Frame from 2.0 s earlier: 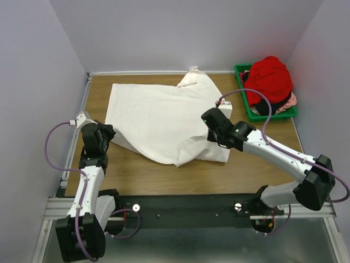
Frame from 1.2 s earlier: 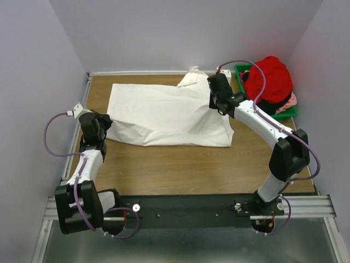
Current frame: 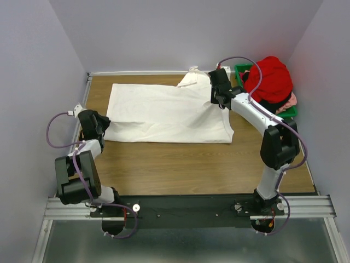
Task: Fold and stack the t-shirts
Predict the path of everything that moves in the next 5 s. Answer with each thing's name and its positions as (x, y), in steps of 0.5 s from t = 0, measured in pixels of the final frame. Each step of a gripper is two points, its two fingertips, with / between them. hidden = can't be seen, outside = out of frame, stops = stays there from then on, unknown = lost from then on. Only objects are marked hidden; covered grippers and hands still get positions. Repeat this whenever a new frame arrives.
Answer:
robot's left gripper: (106, 117)/(106, 117) (102, 114)/(113, 104) (131, 119)/(142, 112) (134, 124)/(145, 118) (130, 128)/(141, 121) (138, 119)/(152, 115) (157, 126)/(170, 124) (157, 133)/(170, 130) stops
robot's right gripper: (217, 99)/(217, 99) (207, 97)/(224, 97) (204, 127)/(219, 128) (205, 137)/(220, 138) (206, 142)/(221, 144) (203, 123)/(216, 125) (196, 116)/(205, 116) (198, 116)/(205, 116) (202, 115)/(202, 115) (201, 113)/(201, 113) (194, 103)/(194, 103)

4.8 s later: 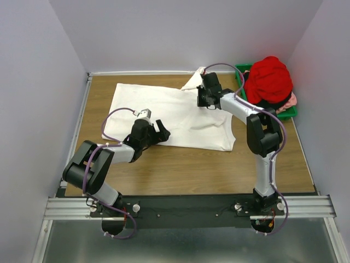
robot's right gripper: (198, 104)/(198, 104) (192, 105)/(192, 105) (188, 105)/(188, 105) (197, 105)/(209, 104) (216, 102)/(225, 103) (214, 107)/(219, 108) (214, 107)/(214, 107) (213, 102)/(213, 102) (210, 103)/(221, 103) (185, 98)/(196, 96) (185, 107)/(192, 106)

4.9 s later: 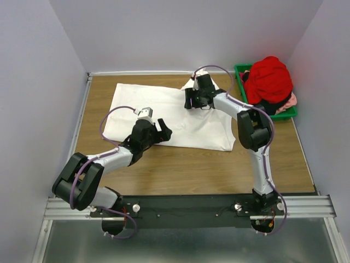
white t-shirt: (172, 114) (172, 114) (172, 114) (172, 114) (173, 115) (177, 119) (181, 123) (184, 126) (184, 128) (184, 132) (186, 141)
robot's left gripper: (157, 133)/(171, 131) (157, 133)/(171, 131) (156, 134)/(170, 132) (155, 128)/(169, 126) (146, 125)/(160, 122) (144, 137)/(159, 133) (146, 140)/(160, 136) (158, 132)/(173, 129) (159, 142)/(173, 139) (163, 156)/(175, 151) (164, 166)/(176, 160)
robot's right gripper: (184, 107)/(193, 106) (189, 109)/(189, 109) (186, 104)/(186, 104) (182, 107)/(196, 104) (191, 123)/(205, 122) (194, 130)/(208, 130) (203, 139)/(218, 141) (201, 136)/(216, 137) (202, 146)/(218, 147) (204, 144)/(219, 147) (208, 150)/(223, 155)

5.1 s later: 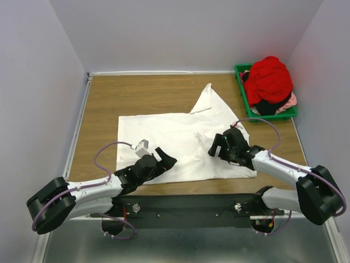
white t-shirt: (186, 142) (188, 145) (188, 145) (188, 145) (188, 145) (188, 145) (188, 145) (188, 145) (187, 145) (186, 147) (186, 150)
robot's left gripper: (164, 167)/(176, 160) (149, 135)/(164, 128) (121, 113)/(136, 107) (118, 115)/(132, 110) (117, 115)/(131, 110) (118, 115)/(128, 112) (120, 117)/(128, 115) (121, 117)/(126, 115) (124, 115)/(124, 115) (124, 116)/(124, 116) (121, 117)/(121, 117)
robot's right gripper: (209, 152)/(224, 157) (208, 136)/(225, 139) (213, 107)/(222, 109) (210, 107)/(216, 108) (210, 110)/(213, 111) (211, 110)/(211, 110) (211, 110)/(211, 110) (211, 110)/(211, 110) (212, 106)/(212, 106) (215, 106)/(215, 106) (218, 122)/(218, 122)

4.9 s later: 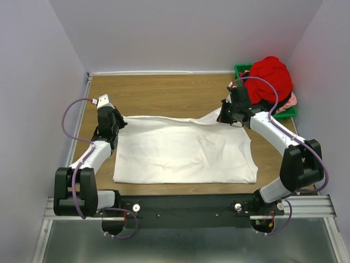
white t-shirt: (186, 149) (186, 153) (186, 156) (186, 158) (186, 158) (186, 158) (185, 156) (185, 152) (187, 143) (186, 141) (186, 140)
robot's left gripper: (122, 117)/(122, 117) (122, 125)/(122, 125) (120, 129)/(120, 129) (110, 133)/(115, 129) (113, 132)/(120, 127) (137, 133)/(144, 129) (143, 136)/(149, 133) (153, 140)/(159, 138) (157, 133)/(163, 130) (155, 122)/(161, 120) (194, 122)/(201, 123)
robot's right gripper: (218, 120)/(218, 120) (220, 132)/(220, 132) (222, 141)/(222, 141) (221, 157)/(221, 157) (214, 167)/(227, 167) (206, 148)/(223, 148) (195, 140)/(210, 139) (189, 129)/(204, 128) (196, 118)/(211, 120) (216, 118)/(230, 121) (225, 129)/(237, 132)

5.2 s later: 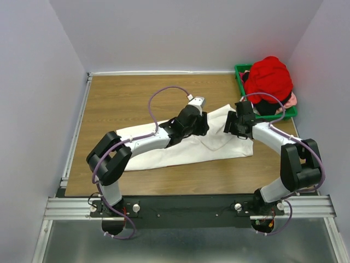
robot's left gripper: (202, 126)/(209, 128) (216, 139)/(222, 142) (212, 146)/(219, 149) (210, 146)/(216, 149) (212, 147)/(212, 147) (211, 149)/(216, 151) (211, 149)/(213, 150) (212, 149)/(212, 149) (207, 148)/(207, 148) (201, 151)/(201, 151) (195, 151)/(204, 155)
robot's right gripper: (226, 130)/(237, 133) (228, 134)/(238, 136) (228, 133)/(237, 136) (228, 134)/(235, 136) (230, 134)/(231, 134) (230, 133)/(231, 134) (229, 134)/(231, 134) (229, 133)/(230, 133) (231, 133)/(231, 133) (229, 141)/(229, 141) (226, 146)/(233, 148)

